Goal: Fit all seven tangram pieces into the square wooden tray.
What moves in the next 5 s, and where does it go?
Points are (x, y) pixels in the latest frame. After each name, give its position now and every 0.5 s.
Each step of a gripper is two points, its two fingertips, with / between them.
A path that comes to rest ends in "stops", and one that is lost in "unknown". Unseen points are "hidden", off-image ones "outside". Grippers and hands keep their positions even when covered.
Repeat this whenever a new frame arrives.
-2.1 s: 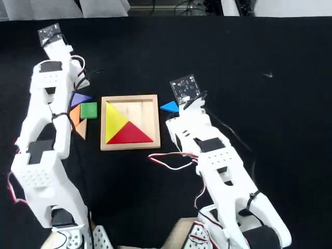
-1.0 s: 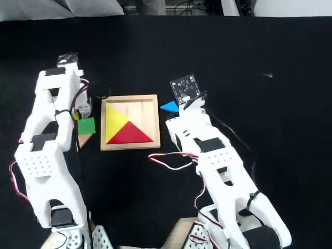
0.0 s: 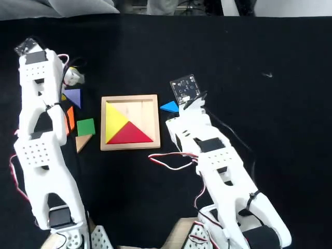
purple triangle: (75, 96) (75, 96) (75, 96) (74, 97) (73, 97) (73, 95) (75, 91) (77, 86) (76, 89) (74, 88) (88, 89)
left gripper: (63, 99)/(81, 81) (66, 101)/(81, 86) (67, 102)/(81, 88) (67, 103)/(80, 90) (67, 103)/(80, 91) (67, 100)/(78, 89) (68, 95)/(79, 85) (71, 91)/(81, 81) (71, 93)/(81, 84) (70, 90)/(80, 82) (84, 92)/(94, 83)
right gripper: (173, 116)/(185, 112) (173, 116)/(185, 112) (173, 116)/(185, 112) (173, 116)/(185, 112) (173, 116)/(185, 112) (173, 116)/(185, 112) (173, 116)/(185, 112) (173, 116)/(185, 112) (173, 116)/(185, 112) (174, 115)/(186, 112) (187, 112)/(199, 109)

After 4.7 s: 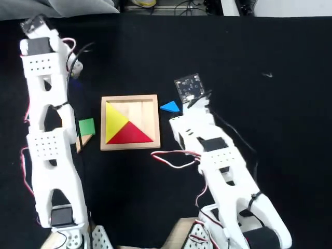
purple triangle: (72, 81) (100, 94) (129, 116) hidden hidden hidden hidden hidden hidden (138, 114) (138, 114)
left gripper: (67, 84)/(77, 75) (95, 97)/(106, 88) (125, 118)/(135, 109) (128, 118)/(138, 108) (129, 118)/(138, 108) (128, 118)/(137, 107) (129, 118)/(149, 101) (130, 118)/(150, 101) (121, 116)/(135, 105) (120, 115)/(128, 107) (125, 116)/(131, 108)
right gripper: (176, 115)/(188, 111) (194, 110)/(206, 108) (211, 111)/(223, 111) stops

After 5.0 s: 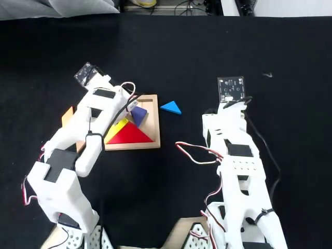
purple triangle: (138, 114) (141, 116) (141, 115) (143, 111) (145, 106) (147, 103) stops
left gripper: (125, 116)/(131, 108) (138, 114)/(146, 106) (125, 115)/(133, 107) (129, 115)/(137, 108) (133, 116)/(141, 109) (129, 114)/(138, 106) (73, 101)/(89, 88) (52, 114)/(73, 98) (53, 128)/(77, 112) (48, 130)/(71, 114) (54, 127)/(74, 115)

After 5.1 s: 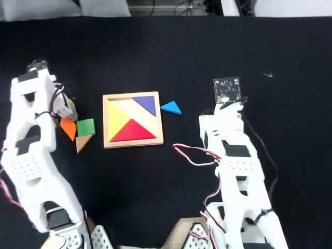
green square: (86, 127) (89, 130) stops
orange parallelogram: (68, 125) (72, 129) (68, 131) (65, 133) (63, 134) (62, 134) (63, 132) (62, 131) (71, 128) stops
left gripper: (56, 126)/(75, 115) (59, 130)/(79, 122) (54, 136)/(74, 124) (50, 141)/(68, 125) (47, 145)/(65, 127) (50, 146)/(67, 130) (55, 136)/(63, 126) (53, 134)/(61, 125) (62, 129)/(72, 118) stops

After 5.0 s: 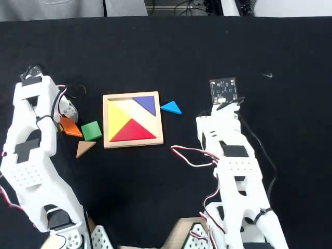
orange parallelogram: (70, 127) (65, 126) (63, 126) (63, 126) (64, 127) (60, 128) (100, 121) (114, 118) (129, 116) (143, 113) (141, 113)
left gripper: (60, 129)/(73, 116) (63, 118)/(76, 105) (60, 120)/(76, 107) (55, 128)/(73, 116) (57, 130)/(72, 119) (51, 130)/(67, 120) (93, 123)/(108, 115) (108, 121)/(122, 112) (123, 118)/(136, 109) (139, 116)/(150, 107) (84, 119)/(96, 108)

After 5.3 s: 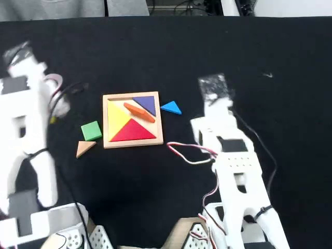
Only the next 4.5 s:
orange parallelogram: (140, 113) (140, 113) (139, 112) (139, 111) hidden (142, 114) (146, 118) (149, 122) stops
left gripper: (52, 121)/(64, 109) (47, 159)/(58, 144) stops
right gripper: (199, 116)/(210, 114) (149, 122)/(157, 115) (138, 112)/(144, 106) (136, 110)/(142, 103) (134, 112)/(141, 106) (136, 111)/(143, 105) (144, 111)/(151, 106) (149, 115)/(156, 111) stops

